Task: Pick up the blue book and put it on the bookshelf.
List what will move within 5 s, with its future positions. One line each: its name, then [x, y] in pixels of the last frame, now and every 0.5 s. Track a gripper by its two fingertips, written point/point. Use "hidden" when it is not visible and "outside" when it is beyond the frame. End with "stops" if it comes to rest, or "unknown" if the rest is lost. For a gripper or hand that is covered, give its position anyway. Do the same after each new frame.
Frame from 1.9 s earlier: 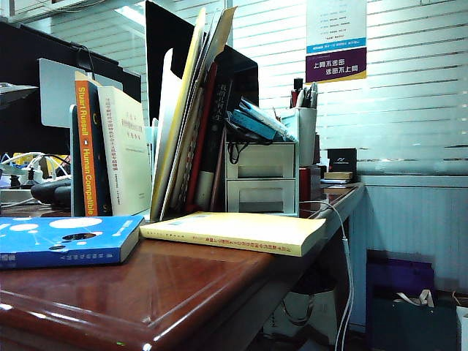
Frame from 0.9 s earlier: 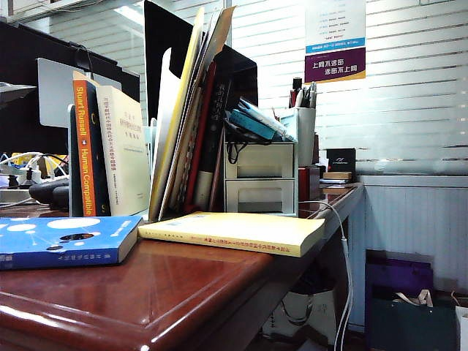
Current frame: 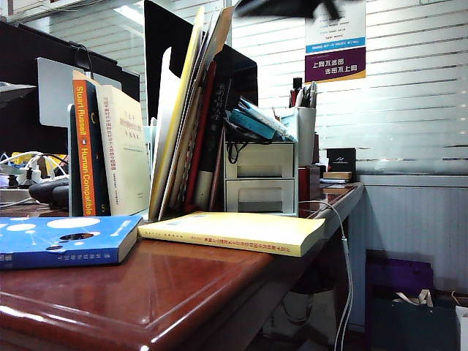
blue book: [53, 241] [53, 241] [53, 241] [53, 241] [53, 241] [53, 241] [51, 241] [48, 241] [48, 241] [50, 241] [57, 232]
yellow book: [234, 231] [234, 231] [234, 231] [234, 231] [234, 231] [234, 231] [233, 231] [231, 232] [230, 232] [232, 232] [248, 230]
robot's right gripper: [240, 2]/[241, 3] [222, 29]/[223, 30] [214, 24]/[215, 25] [213, 23]/[214, 25] [211, 20]/[212, 22] [207, 15]/[208, 17] [205, 12]/[206, 13] stops

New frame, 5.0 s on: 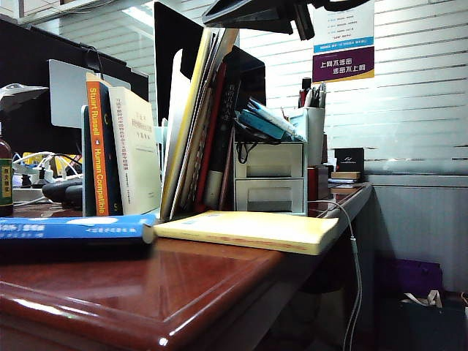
blue book: [57, 231] [68, 155] [71, 132] [84, 109] [106, 61] [127, 63] [121, 76] [87, 117] [89, 56] [99, 24] [108, 34]
yellow book: [249, 230] [263, 230] [267, 230] stops
robot's left gripper: outside [4, 116]/[8, 111] [20, 48]/[24, 44] [42, 25]/[45, 21] outside outside outside [36, 33]/[41, 30] outside outside outside
robot's right gripper: [204, 10]/[205, 12] [205, 10]/[206, 11] [228, 11]/[229, 12] outside outside outside outside outside outside outside outside

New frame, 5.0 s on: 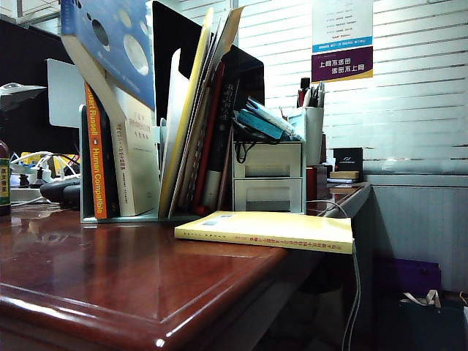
blue book: [108, 35] [110, 40] [110, 42] [109, 43] [108, 44] [105, 48] [106, 39] [126, 9] [146, 6] [142, 28] [146, 79]
robot's right gripper: outside outside outside outside outside/[121, 9] [88, 4]/[98, 6] [102, 2]/[112, 4] outside outside outside [147, 13]/[155, 14]

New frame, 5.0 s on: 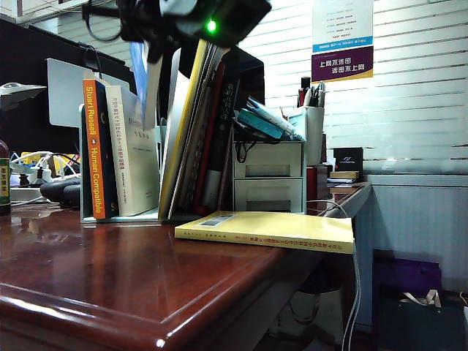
blue book: [146, 76] [150, 112] [131, 142] [130, 143] [129, 143] [129, 143] [131, 144] [139, 145] [148, 142] stops
robot's left gripper: outside outside outside outside outside [77, 58]/[124, 41] [111, 119]/[155, 111] [130, 106]/[135, 105] [137, 98]/[141, 97] [141, 92]/[174, 87] outside
robot's right gripper: [147, 11]/[155, 13] [150, 36]/[158, 37] [139, 31]/[167, 37] outside outside outside outside outside outside outside outside

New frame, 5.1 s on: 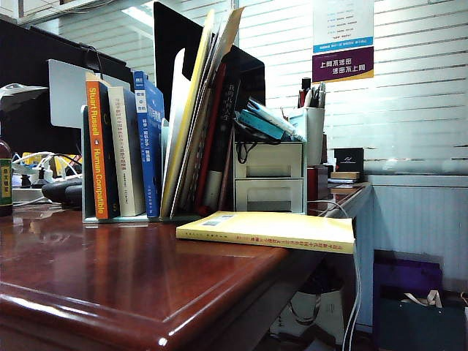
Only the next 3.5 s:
robot's right gripper: outside outside outside [358, 80]/[360, 80] [351, 87]/[353, 88] [351, 87]/[353, 88] outside outside

